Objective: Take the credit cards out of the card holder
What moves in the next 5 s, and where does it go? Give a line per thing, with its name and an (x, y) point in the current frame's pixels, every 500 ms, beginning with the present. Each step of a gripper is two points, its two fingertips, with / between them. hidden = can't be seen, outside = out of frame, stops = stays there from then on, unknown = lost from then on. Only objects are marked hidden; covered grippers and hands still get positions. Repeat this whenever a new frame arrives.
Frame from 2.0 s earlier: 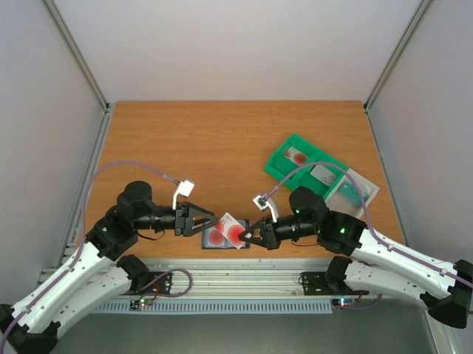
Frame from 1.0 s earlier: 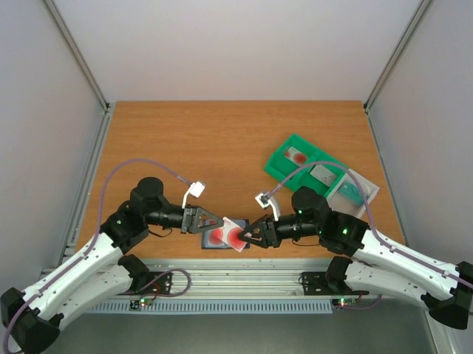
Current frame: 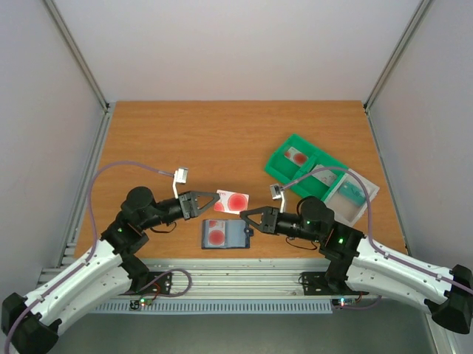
white card with red circles: (231, 202) (231, 202) (237, 199) (253, 178) (282, 167) (296, 158) hidden (296, 158) stops
robot's left gripper: (220, 196)/(220, 196) (218, 197)/(218, 197) (210, 200)/(220, 200) (199, 204)/(216, 208) (200, 210)/(218, 217) (200, 210)/(218, 217) (198, 211)/(217, 218) (198, 212)/(217, 219) (198, 212)/(217, 219) (196, 212)/(216, 218) (194, 210)/(214, 217)
robot's right gripper: (241, 216)/(242, 214) (242, 213)/(242, 213) (247, 211)/(247, 211) (258, 185)/(258, 185) (283, 169)/(283, 169) (296, 164)/(296, 164) (293, 155)/(293, 155) (293, 152)/(293, 152) (293, 151)/(293, 151) (293, 150)/(294, 151) (296, 151)/(299, 152)

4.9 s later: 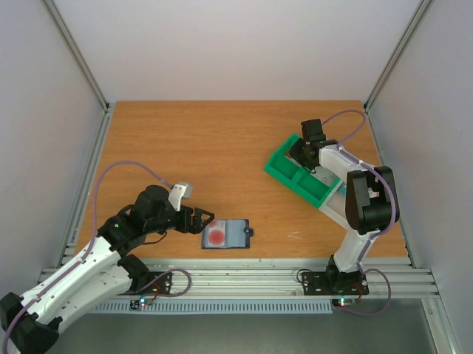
robot's left gripper: (194, 210)/(214, 217) (194, 210)/(214, 217) (194, 211)/(214, 217) (195, 221)/(214, 223) (202, 229)/(212, 229) (211, 232)/(213, 232) (210, 232)/(214, 232) (210, 233)/(211, 233) (212, 233)/(212, 233) (211, 233)/(215, 233) (205, 233)/(213, 232)
robot's right gripper: (296, 151)/(298, 152) (298, 151)/(301, 152) (299, 152)/(303, 153) (287, 150)/(293, 151) (264, 180)/(270, 180) (238, 213)/(242, 211) (224, 225)/(227, 223) (222, 229)/(224, 228) stops

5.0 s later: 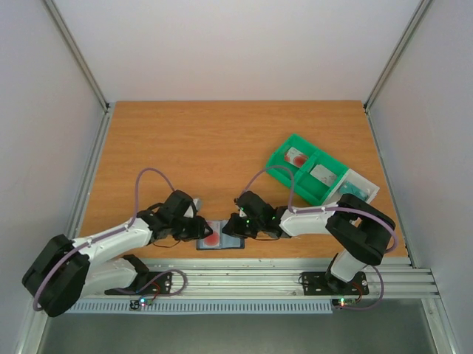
robot's left gripper: (205, 233)/(212, 232) (200, 233)/(206, 232) (203, 235)/(203, 235) (203, 235)/(205, 235) (203, 229)/(208, 228) (207, 232)/(208, 232) stops

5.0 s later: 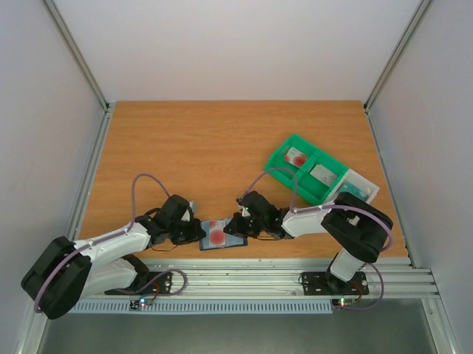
white card with red circles: (217, 233) (222, 232) (228, 230) (233, 227) (233, 229) (232, 235) (233, 237) (235, 228) (231, 200) (228, 193) (224, 187)
robot's left gripper: (205, 235)/(206, 235) (205, 235)/(206, 235) (202, 237)/(205, 237) (205, 228)/(214, 227) (214, 218)/(225, 219) (217, 227)/(224, 229) (223, 230)/(223, 230) (225, 224)/(225, 224) (220, 199)/(220, 199) (215, 190)/(215, 190) (214, 189)/(214, 189)
robot's right gripper: (224, 228)/(224, 228) (228, 227)/(228, 227) (234, 225)/(234, 225) (238, 221)/(238, 221) (238, 221)/(238, 221) (238, 229)/(238, 229) (238, 230)/(238, 230) (239, 220)/(242, 214) (242, 207)/(247, 204) (235, 205)/(239, 204) (234, 201)/(236, 200)

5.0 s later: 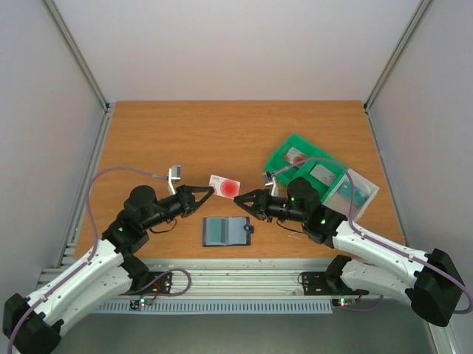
white card with red circles: (225, 187) (224, 189) (229, 190) (251, 178) (281, 162) (291, 160) (296, 158) stops
robot's left gripper: (214, 189)/(214, 189) (213, 192)/(213, 192) (206, 198)/(213, 191) (197, 201)/(214, 197) (195, 208)/(215, 207) (196, 209)/(215, 208) (196, 210)/(216, 209) stops
robot's right gripper: (234, 201)/(236, 201) (234, 199)/(234, 199) (238, 199)/(238, 199) (255, 184)/(255, 184) (286, 163)/(286, 163) (298, 157)/(298, 157) (297, 151)/(297, 151) (296, 150)/(297, 151) (296, 149)/(299, 150) stops

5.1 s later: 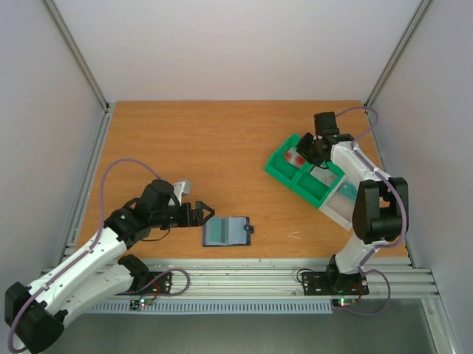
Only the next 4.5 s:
robot's left gripper: (194, 213)/(215, 213) (198, 218)/(216, 217) (203, 229)/(217, 226) (206, 230)/(219, 225) (200, 226)/(214, 223) (202, 229)/(216, 225) (208, 227)/(220, 221) (208, 228)/(220, 221) (204, 228)/(218, 223) (209, 227)/(221, 222)
robot's right gripper: (297, 147)/(303, 149) (290, 154)/(295, 155) (261, 192)/(267, 192) (234, 217)/(239, 216) (223, 222)/(228, 221) (224, 224)/(224, 224) stops

